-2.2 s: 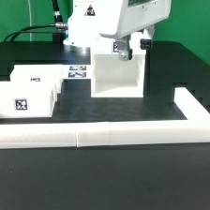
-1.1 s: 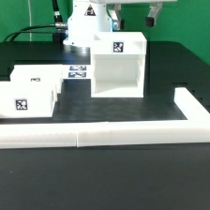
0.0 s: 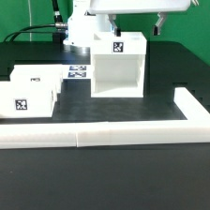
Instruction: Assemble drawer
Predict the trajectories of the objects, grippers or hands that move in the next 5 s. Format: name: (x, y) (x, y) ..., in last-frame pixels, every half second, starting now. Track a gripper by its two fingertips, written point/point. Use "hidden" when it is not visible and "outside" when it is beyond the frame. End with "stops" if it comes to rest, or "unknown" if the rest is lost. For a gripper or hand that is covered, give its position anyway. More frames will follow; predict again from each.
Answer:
white drawer housing: (118, 64) (118, 64) (118, 64) (117, 64) (116, 66) (117, 76) (120, 87) (120, 88) (126, 85) (135, 83) (144, 81)
gripper: (121, 36)/(152, 35) (123, 40)/(154, 38) (127, 45)/(152, 43) (138, 44)/(142, 44) (139, 44)/(141, 44) (140, 52)/(142, 52) (149, 64)/(152, 64) (151, 63)/(153, 63) (158, 62)/(160, 62) (162, 61)/(164, 61) (162, 63)/(164, 63)

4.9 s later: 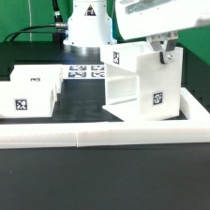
white drawer housing: (142, 81) (151, 81) (158, 84) (165, 88) (168, 90) stops
gripper: (162, 62)/(164, 62) (165, 62)/(167, 62) (176, 67)/(178, 67) (182, 75)/(184, 76) (181, 74)/(188, 76) (178, 71)/(195, 76) (173, 58)/(197, 60) (172, 53)/(202, 52) (152, 42)/(191, 36) (132, 42)/(172, 34) (95, 45)/(132, 39)

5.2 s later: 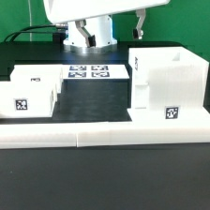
white drawer with knob: (25, 99) (25, 99) (25, 99) (25, 99) (25, 99) (25, 99) (25, 99) (25, 99) (25, 99) (32, 98) (45, 96)
gripper: (95, 46)/(132, 39) (68, 48)/(104, 44) (57, 59)/(92, 56) (33, 71)/(69, 68) (28, 81)/(63, 76) (32, 89)/(66, 86) (35, 101)/(68, 99) (38, 102)/(66, 101) (51, 101)/(53, 101) (56, 100)/(59, 100) (68, 95)/(70, 95)

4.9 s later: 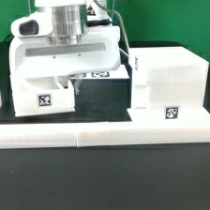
white drawer with knob: (43, 96) (51, 98) (58, 100) (63, 101) (72, 103) (84, 104) (90, 104) (90, 105) (91, 105) (92, 106) (88, 106)
gripper: (67, 95)/(69, 95) (68, 96)/(70, 95) (73, 96)/(74, 96) (70, 97)/(71, 96) (73, 98)/(73, 97) (81, 98)/(82, 97) (85, 99)/(85, 98) (87, 98)/(87, 98) (87, 99)/(87, 98) (88, 100)/(88, 99) (85, 100)/(85, 100)

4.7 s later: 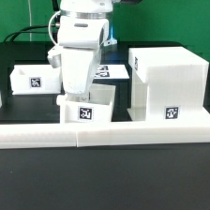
white drawer with knob: (87, 106) (88, 106) (88, 106) (89, 106) (90, 107) (92, 108) (96, 106) (97, 106) (98, 107) (99, 106) (100, 106)
gripper: (85, 100)/(85, 99) (86, 100)/(86, 100) (86, 101)/(87, 100) (86, 100)/(87, 100) (86, 101)/(86, 100) (88, 102)/(88, 101) (88, 98)/(88, 97) (89, 99)/(89, 98) (89, 100)/(89, 99) (91, 101)/(91, 100) (96, 103)/(96, 102)

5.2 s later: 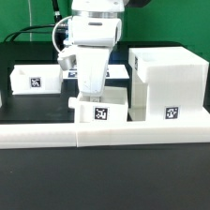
white drawer with knob: (101, 106) (106, 106) (107, 106) (110, 106) (113, 107) (116, 107) (118, 107) (116, 107) (112, 108) (98, 104) (97, 104)
gripper: (94, 103)/(95, 103) (99, 102)/(99, 101) (101, 102)/(101, 101) (102, 103)/(102, 102) (103, 103)/(103, 103) (104, 103)/(104, 102) (104, 102)/(104, 102) (104, 102)/(104, 102) (102, 102)/(102, 101) (88, 98)/(88, 97) (92, 98)/(92, 97)

